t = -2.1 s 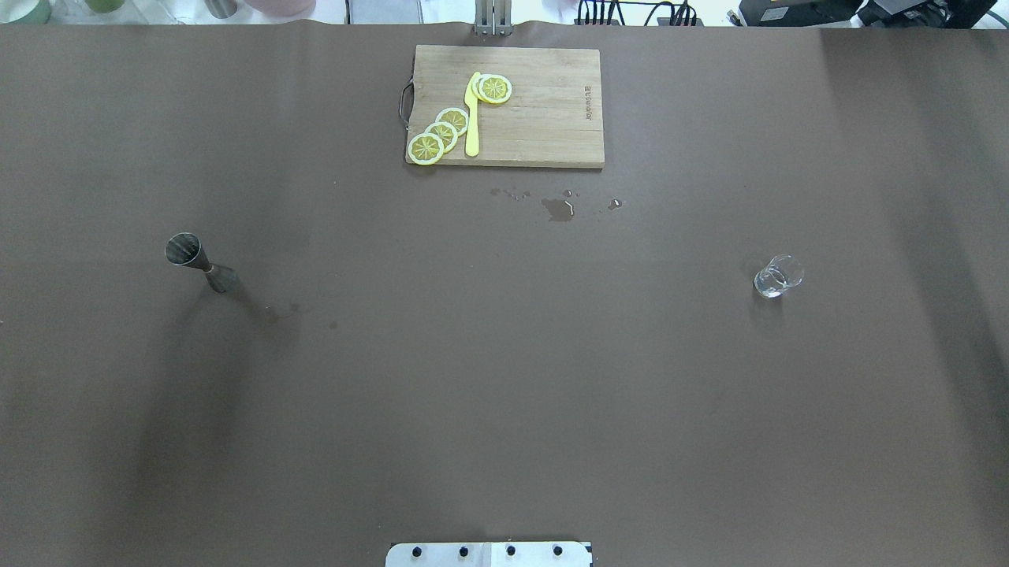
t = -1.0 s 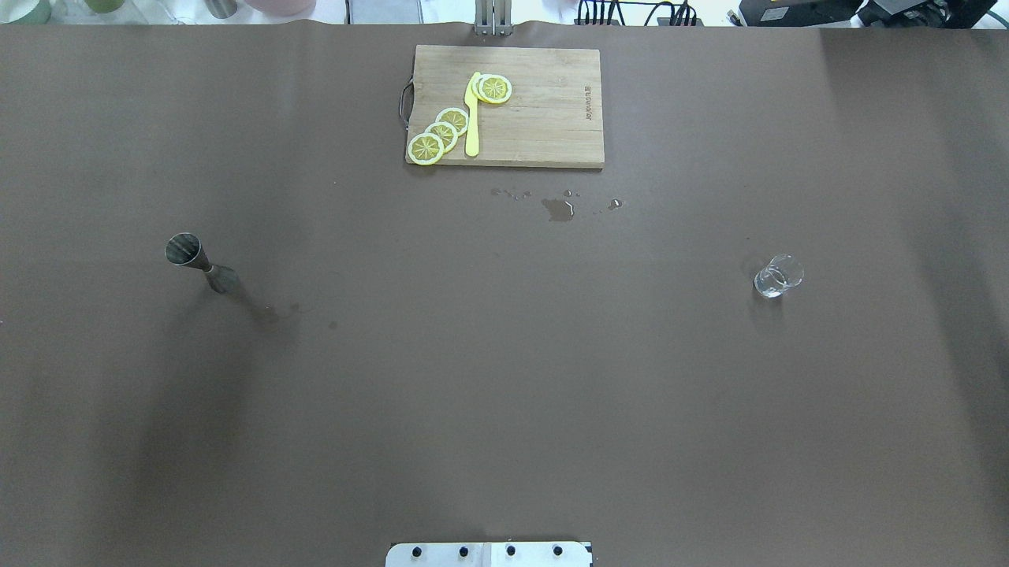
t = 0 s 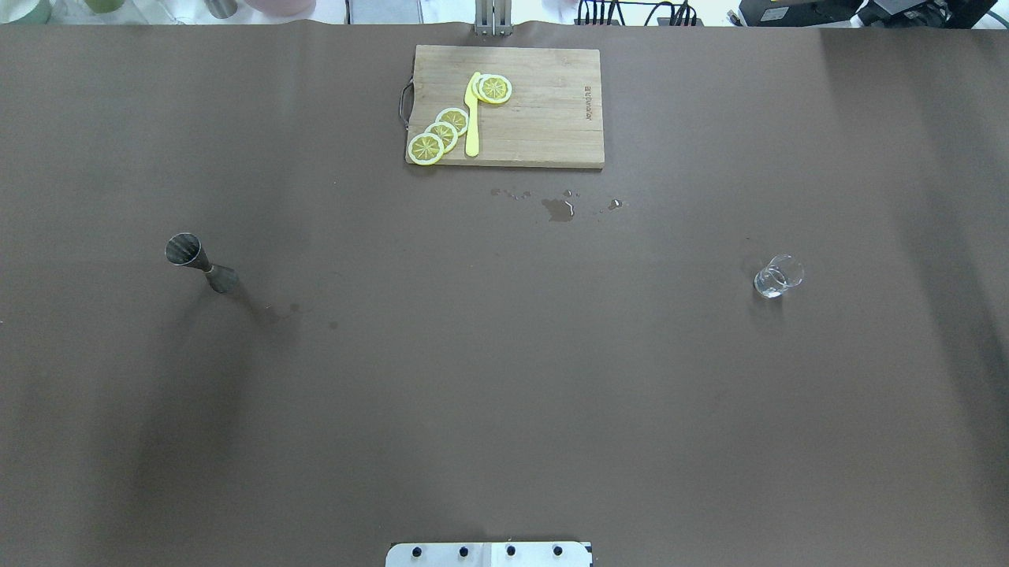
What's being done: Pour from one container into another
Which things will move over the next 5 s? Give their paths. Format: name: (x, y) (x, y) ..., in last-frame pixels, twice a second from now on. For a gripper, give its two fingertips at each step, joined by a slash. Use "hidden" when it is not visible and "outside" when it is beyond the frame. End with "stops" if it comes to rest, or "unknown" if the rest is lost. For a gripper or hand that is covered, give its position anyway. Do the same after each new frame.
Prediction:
robot's left gripper: outside outside outside outside outside outside outside/(22, 191) outside/(62, 208) (40, 246)/(114, 238) (85, 276)/(156, 270) (146, 286)/(212, 282)
robot's right gripper: outside outside outside (989, 238)/outside (918, 255)/(937, 215) (877, 272)/(884, 224) (860, 265)/(862, 215) (843, 255)/(844, 205) (831, 257)/(831, 207) (829, 260)/(829, 209) (819, 265)/(816, 212)

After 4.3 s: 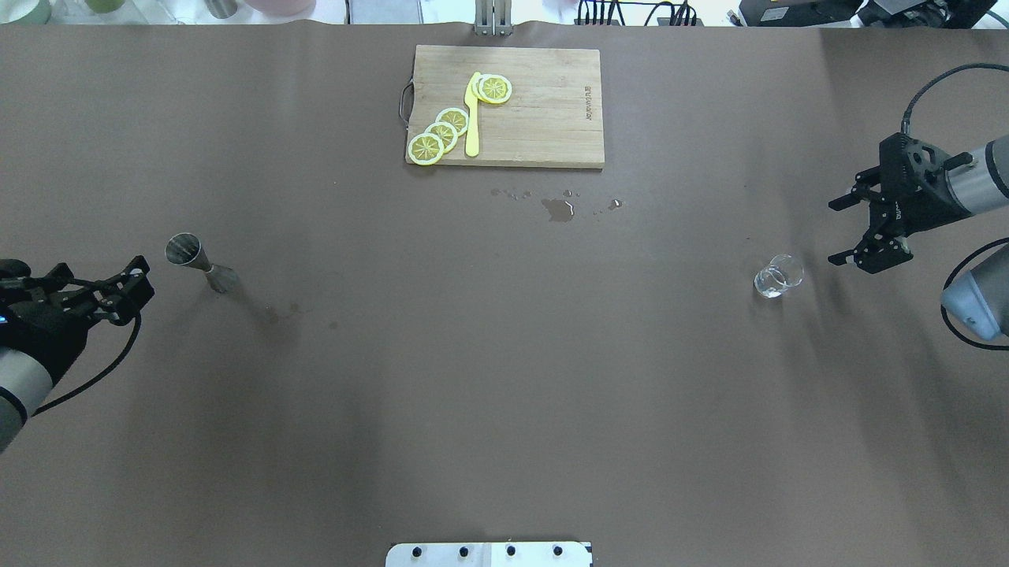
robot's left gripper: (70, 267)/(142, 261) (126, 284)/(193, 280) (161, 289)/(226, 285) (166, 296)/(228, 292) (167, 299)/(227, 296) (171, 299)/(231, 296) (174, 291)/(234, 288) (184, 283)/(243, 279) (190, 278)/(243, 274) (193, 267)/(239, 263) (188, 259)/(234, 255)
robot's right gripper: (830, 259)/(830, 209) (825, 260)/(824, 209) (815, 272)/(810, 218) (817, 283)/(808, 229) (820, 295)/(809, 242) (804, 288)/(794, 237) (791, 290)/(782, 239) (784, 298)/(772, 247) (785, 301)/(773, 250) (781, 299)/(771, 253) (775, 292)/(768, 263)

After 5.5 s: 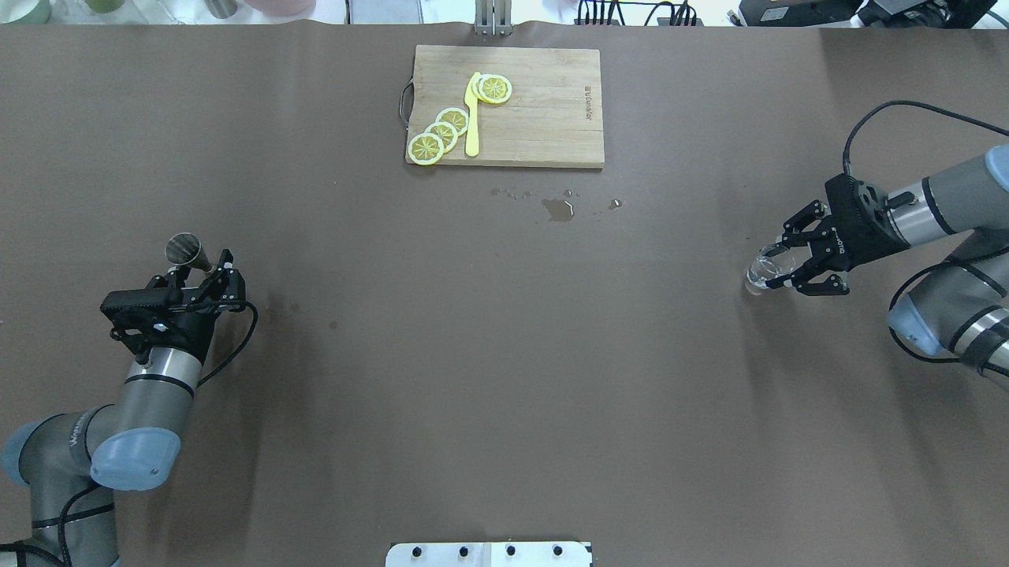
steel jigger: (202, 263) (202, 263) (202, 263) (202, 263) (199, 262) (200, 257) (225, 241) (277, 209) (338, 166) (390, 144) (438, 135)
small clear glass cup: (768, 271) (750, 232) (730, 196) (716, 171) (721, 156) (718, 139) (704, 126) (686, 119) (667, 112) (645, 109) (622, 100)
robot's left gripper: (190, 255)/(229, 252) (188, 255)/(225, 253) (198, 251)/(235, 249) (197, 249)/(234, 247) (194, 249)/(230, 247) (203, 247)/(217, 247) (234, 231)/(247, 231) (287, 198)/(301, 200) (334, 155)/(349, 158) (380, 137)/(395, 141) (427, 130)/(441, 135)
robot's right gripper: (767, 284)/(762, 256) (754, 252)/(754, 225) (721, 209)/(725, 184) (707, 187)/(713, 163) (712, 171)/(719, 147) (710, 156)/(718, 134) (699, 142)/(709, 120) (675, 136)/(686, 113) (657, 131)/(670, 106) (633, 133)/(641, 103) (619, 125)/(623, 91)

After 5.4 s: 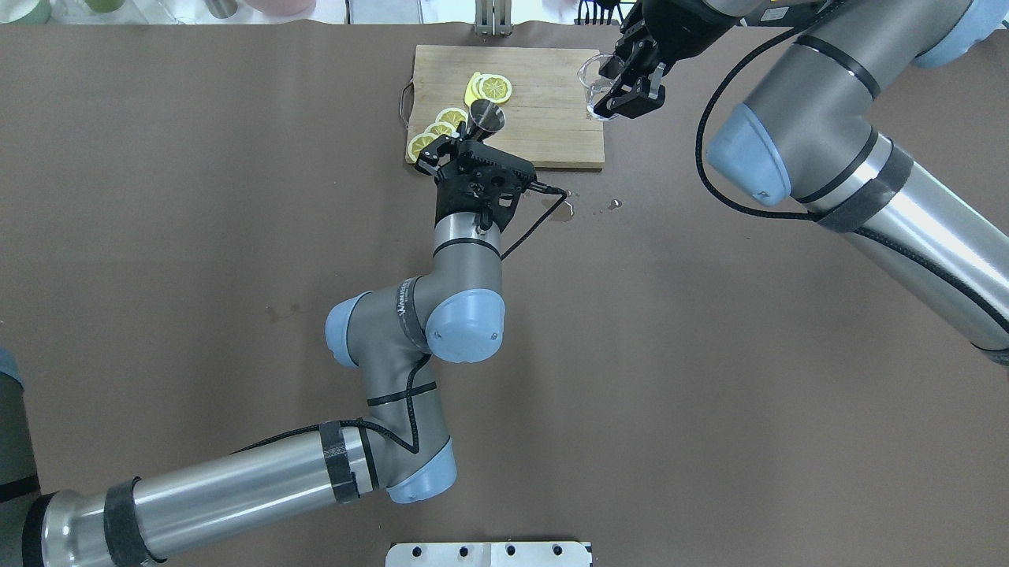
steel jigger: (476, 129) (507, 128) (528, 133) (537, 138) (540, 143) (541, 145) (541, 145) (541, 145) (541, 145) (541, 145) hidden
robot's left gripper: (462, 125)/(475, 130) (490, 126)/(504, 131) (513, 129)/(525, 134) (519, 134)/(531, 139) (521, 139)/(534, 145) stops
robot's right gripper: (600, 113)/(604, 79) (606, 120)/(609, 86) (620, 125)/(620, 91) (622, 115)/(623, 82) (623, 116)/(624, 83) (623, 122)/(625, 89) (620, 130)/(622, 97) (619, 142)/(619, 110) (621, 141)/(619, 109) (615, 142)/(612, 110) (609, 143)/(605, 112)

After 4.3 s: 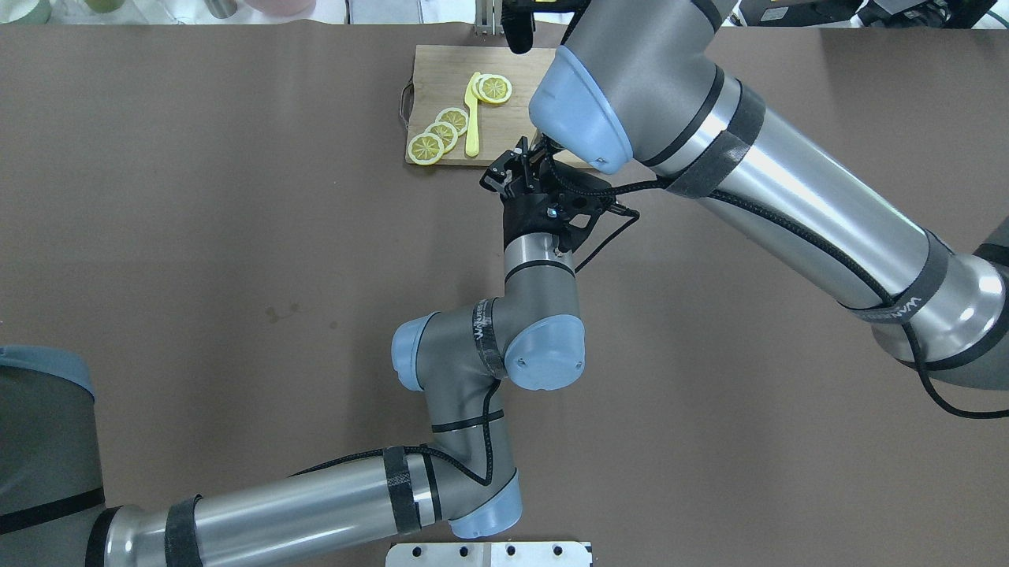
robot's right gripper: (618, 139)/(615, 107) (609, 143)/(605, 112) (607, 140)/(602, 109) (611, 135)/(605, 105) (617, 136)/(609, 106) (609, 138)/(601, 108) (607, 138)/(599, 110) (604, 138)/(595, 110) (602, 135)/(594, 107) (600, 133)/(592, 106) (593, 132)/(583, 104)

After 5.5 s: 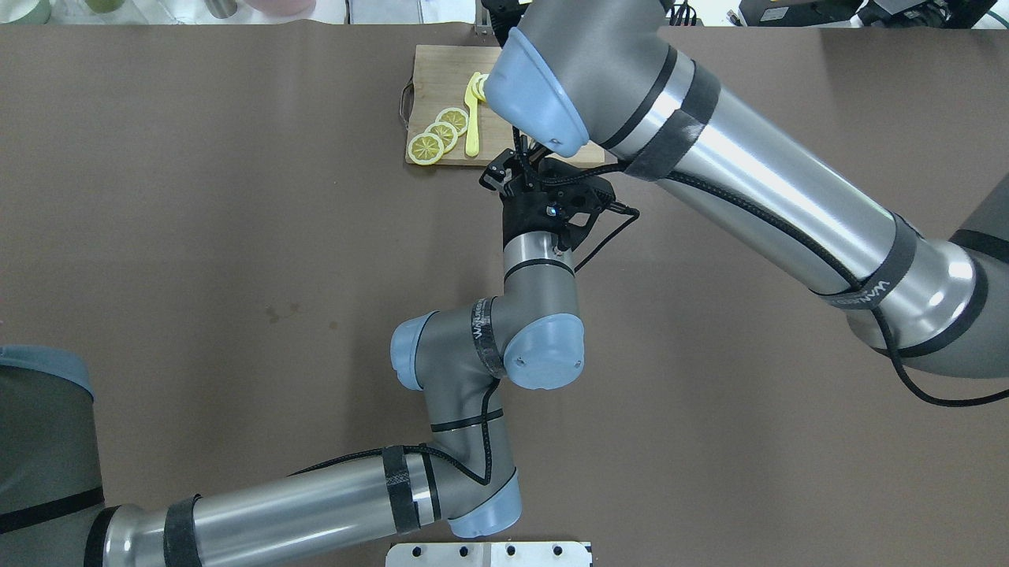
steel jigger: (541, 145) (543, 141) (545, 137) (522, 140) (468, 152) (399, 163) (315, 178) (254, 180) (227, 182) (209, 185) (216, 189)
small clear glass cup: hidden hidden (726, 159) (781, 181) (809, 178) (831, 185) (859, 197) (867, 201) (860, 191) (848, 178) (848, 178)
robot's left gripper: (523, 139)/(536, 145) (524, 138)/(537, 144) (529, 133)/(542, 138) (512, 137)/(526, 141) (462, 148)/(477, 152) (399, 157)/(413, 161) (320, 171)/(334, 175) (259, 172)/(272, 176) (222, 171)/(236, 176) (215, 177)/(229, 182) (230, 186)/(244, 191)
robot's right gripper: (624, 122)/(614, 92) (676, 146)/(665, 114) (730, 182)/(719, 152) (782, 201)/(769, 173) (813, 196)/(801, 169) (830, 203)/(821, 178) (858, 216)/(851, 191) (868, 219)/(860, 195) (851, 196)/(847, 173) stops

